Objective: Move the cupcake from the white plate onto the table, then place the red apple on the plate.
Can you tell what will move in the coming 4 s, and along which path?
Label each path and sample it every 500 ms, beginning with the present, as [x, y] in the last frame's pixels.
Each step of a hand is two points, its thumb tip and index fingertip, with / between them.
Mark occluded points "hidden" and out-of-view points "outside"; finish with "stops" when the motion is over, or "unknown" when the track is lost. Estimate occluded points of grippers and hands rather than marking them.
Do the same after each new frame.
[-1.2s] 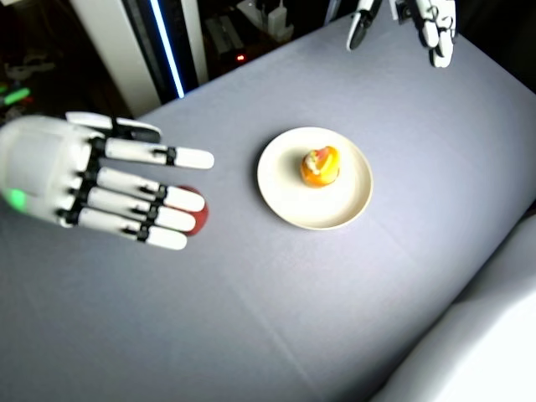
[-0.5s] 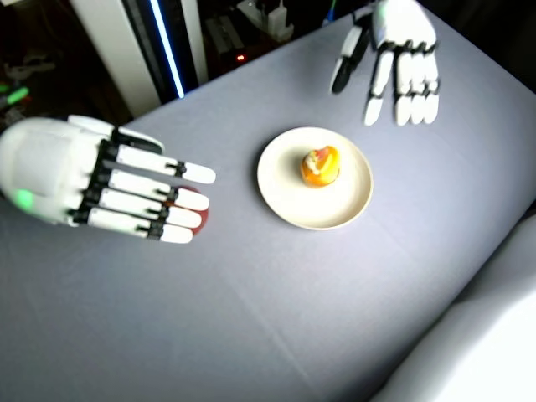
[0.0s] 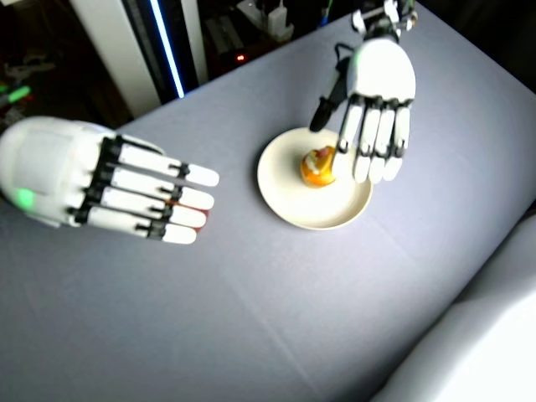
orange cupcake: [320, 167] [319, 168] [327, 149] [366, 108] [366, 109] [365, 115] stops
red apple: [183, 211] [183, 211] [183, 211] [183, 211] [183, 211] [183, 211] [177, 212] hidden [312, 188]
left robot hand: [162, 155]/[217, 178] [162, 155]/[217, 178] [162, 156]/[215, 182] [164, 152]/[216, 180] [162, 161]/[217, 189] [161, 172]/[224, 203] [160, 187]/[214, 215] [285, 139]/[318, 151] [317, 154]/[351, 161]
right robot hand: [314, 129]/[337, 174] [311, 147]/[327, 194] [325, 133]/[337, 167] [364, 88]/[377, 125] [351, 89]/[382, 123] [338, 86]/[385, 114] [337, 74]/[390, 91] [344, 69]/[399, 77] [343, 68]/[395, 76]

